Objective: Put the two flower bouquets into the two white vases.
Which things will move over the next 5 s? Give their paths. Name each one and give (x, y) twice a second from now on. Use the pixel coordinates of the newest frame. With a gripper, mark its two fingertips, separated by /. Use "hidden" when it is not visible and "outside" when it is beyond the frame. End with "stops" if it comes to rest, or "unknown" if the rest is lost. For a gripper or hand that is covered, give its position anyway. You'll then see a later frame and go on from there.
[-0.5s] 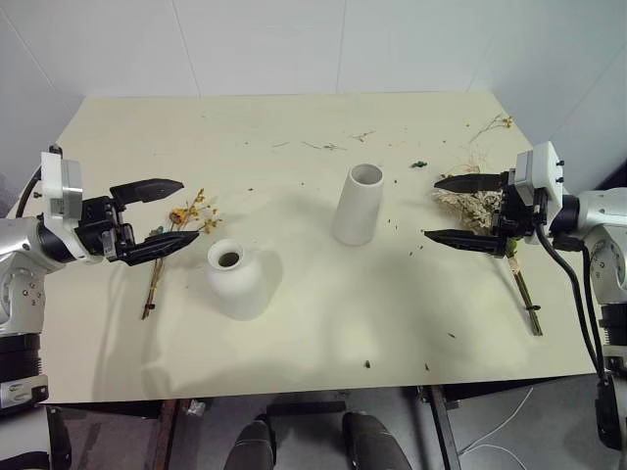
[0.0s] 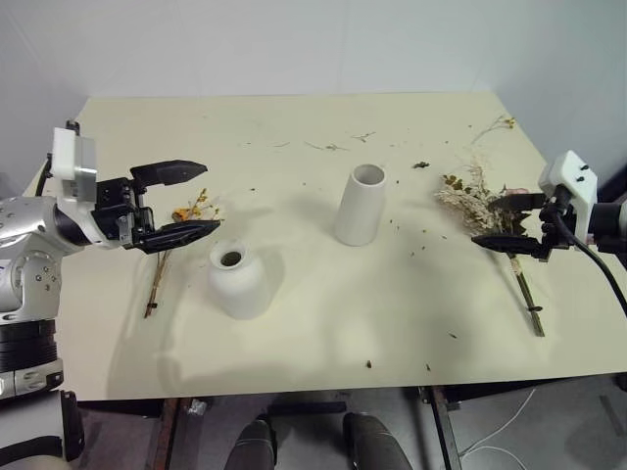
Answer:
pink rose and cream bouquet: (490, 223) (490, 223) (490, 223) (477, 186) (453, 34) (391, 18) (366, 70) (343, 99) (340, 105) stops
yellow and orange dried bouquet: (173, 241) (173, 241) (173, 241) (172, 241) (168, 244) (168, 244) (168, 244) (168, 244) (168, 244) (167, 244) (166, 213)
left gripper: (208, 168)/(220, 222) (214, 177)/(227, 233) (219, 186)/(234, 244) (218, 181)/(232, 239) (204, 173)/(223, 221) (187, 175)/(213, 219) (172, 176)/(203, 219) (116, 189)/(159, 217) (141, 256)/(155, 260) (157, 282)/(162, 281) (155, 258)/(158, 257)
right gripper: (488, 203)/(471, 239) (498, 235)/(486, 257) (508, 267)/(502, 274) (495, 232)/(492, 236) (430, 97)/(427, 101) (365, 62)/(362, 66) (348, 120)/(346, 124) (402, 113)/(381, 141) (403, 174)/(399, 222) (381, 200)/(386, 255) (377, 196)/(379, 251)

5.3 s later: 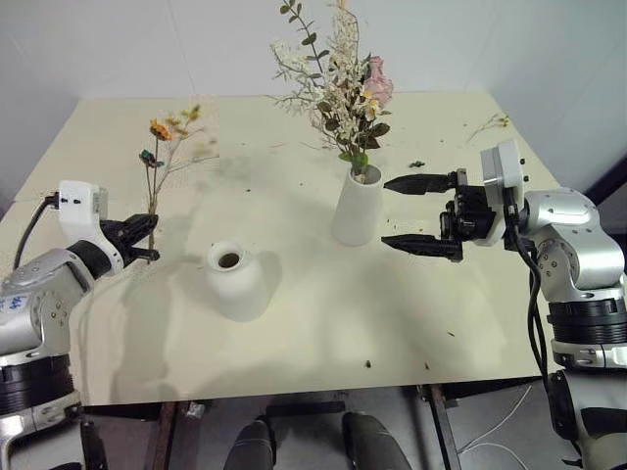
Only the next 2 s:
yellow and orange dried bouquet: (167, 166) (168, 121) (176, 90) (214, 121) (259, 219)
left gripper: (155, 216)/(159, 217) (179, 189)/(184, 190) (202, 173)/(207, 175) (227, 206)/(233, 209) (219, 212)/(236, 230)

